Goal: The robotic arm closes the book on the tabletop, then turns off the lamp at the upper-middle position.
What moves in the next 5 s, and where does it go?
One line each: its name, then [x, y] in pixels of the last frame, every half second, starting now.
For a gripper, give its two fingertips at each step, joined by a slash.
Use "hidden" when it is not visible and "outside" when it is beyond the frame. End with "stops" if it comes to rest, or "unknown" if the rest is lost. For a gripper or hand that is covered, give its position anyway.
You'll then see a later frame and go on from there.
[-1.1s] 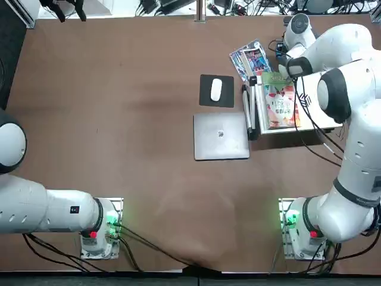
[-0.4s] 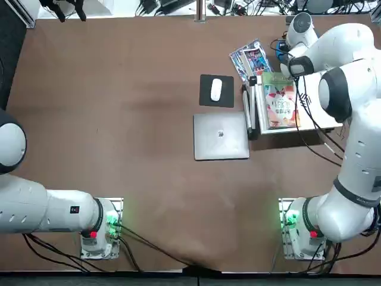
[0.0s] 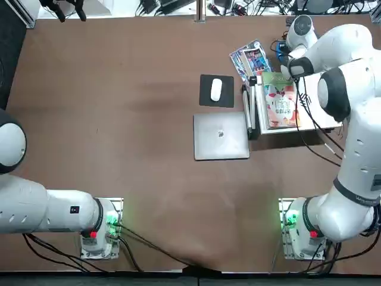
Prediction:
right gripper: [289, 52]/[308, 52] [288, 53]/[307, 53] [288, 53]/[307, 53] [288, 55]/[307, 55] [287, 55]/[306, 55] [285, 52]/[304, 52] [283, 48]/[303, 48] [286, 45]/[306, 45] [290, 44]/[311, 43] [294, 42]/[316, 41] [310, 33]/[332, 32]

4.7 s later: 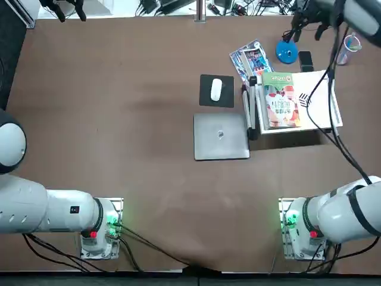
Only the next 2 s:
right gripper: [296, 42]/[317, 40] [317, 29]/[340, 27] [324, 24]/[347, 23] stops

